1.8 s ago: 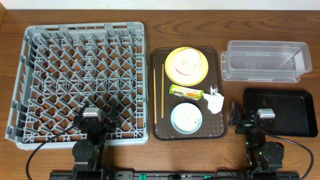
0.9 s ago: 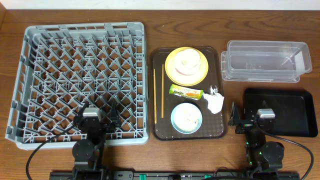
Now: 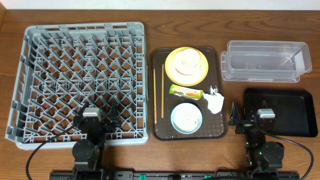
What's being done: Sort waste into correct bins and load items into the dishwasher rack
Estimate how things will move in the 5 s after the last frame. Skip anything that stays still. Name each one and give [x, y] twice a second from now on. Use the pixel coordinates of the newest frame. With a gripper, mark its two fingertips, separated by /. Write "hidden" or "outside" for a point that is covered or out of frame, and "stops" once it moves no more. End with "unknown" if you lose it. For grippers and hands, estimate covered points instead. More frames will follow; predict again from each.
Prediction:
robot's left gripper: [88, 102]/[113, 101] [88, 102]/[113, 101] [88, 102]/[113, 101] [88, 102]/[113, 101] [88, 102]/[113, 101] [88, 102]/[113, 101] [88, 102]/[113, 101] [88, 102]/[113, 101] [88, 102]/[113, 101] [89, 102]/[113, 101] [89, 95]/[115, 98]

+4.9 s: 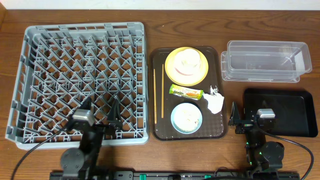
robot's left gripper: [90, 97]/[116, 99] [104, 90]/[129, 91] [129, 90]/[134, 87] [143, 104]/[144, 104] [151, 99]/[170, 99] [153, 100]/[173, 100] [152, 102]/[173, 102] [134, 90]/[155, 88] [82, 92]/[107, 77] stops
robot's right gripper: [235, 102]/[262, 101] [234, 102]/[262, 101] [234, 102]/[262, 101] [234, 102]/[262, 101] [234, 102]/[262, 101] [234, 102]/[262, 101] [234, 102]/[262, 101] [235, 101]/[262, 101] [235, 101]/[263, 101] [221, 77]/[248, 77] [185, 84]/[209, 83]

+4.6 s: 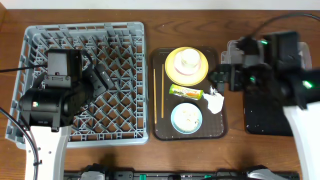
yellow-green snack wrapper: [186, 92] [186, 92] [186, 92] [185, 93] [185, 94] [210, 83] [240, 71] [257, 56] [255, 55] [247, 66] [250, 71]
robot's right gripper: [208, 75]/[234, 74] [184, 85]/[208, 85] [179, 86]/[200, 86] [179, 93]/[195, 90] [187, 93]/[188, 93] [196, 73]/[196, 73] [240, 66]/[240, 66] [269, 56]/[269, 56] [257, 56]/[257, 56] [249, 69]/[249, 69] [250, 76]/[250, 76]

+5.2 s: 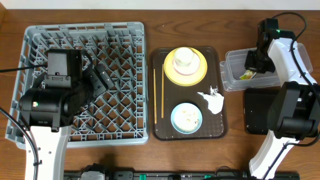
yellow-green snack wrapper: [254, 72] [254, 72] [255, 75] [256, 79] stops
black tray bin: [280, 112] [280, 112] [280, 112] [280, 112] [280, 112] [280, 112] [280, 112] [280, 112] [280, 112] [278, 112] [272, 112]
robot's right gripper: [256, 69]/[258, 70] [274, 67]/[274, 67] [284, 79]/[284, 79] [286, 79]/[286, 79] [298, 64]/[300, 64] [250, 67]/[261, 73] [242, 92]/[254, 96] [240, 107]/[261, 114] [235, 107]/[252, 111] [234, 112]/[243, 113] [232, 117]/[236, 117]

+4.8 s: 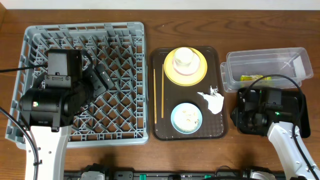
robot's right gripper: [231, 116]/[237, 116] [234, 117]/[234, 117] [234, 117]/[234, 117] [235, 117]/[235, 117] [232, 118]/[242, 117] [229, 107]/[252, 106] [212, 102]/[218, 100] [186, 113]/[188, 112] [172, 122]/[178, 119] [174, 125]/[178, 122] [170, 122]/[174, 120]

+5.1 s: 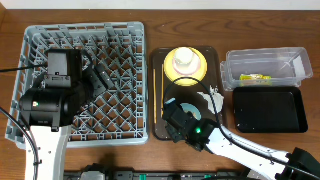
light blue bowl: [186, 118] [189, 118] [194, 115] [194, 116] [194, 116] [199, 120] [215, 112] [239, 110] [260, 109] [273, 109] [278, 103]
rice and food scraps: [187, 120] [190, 119] [195, 117] [195, 118] [194, 118] hidden hidden [250, 113] [261, 115] [274, 118] [274, 122]
robot's right gripper: [172, 124]/[176, 121] [177, 127]/[182, 124] [183, 126]/[188, 123] [183, 130]/[188, 126] [185, 130]/[189, 128] [188, 129]/[188, 129] [200, 112]/[200, 112] [224, 106]/[224, 106] [250, 105]/[250, 105] [275, 104]/[275, 104] [281, 101]/[281, 101]

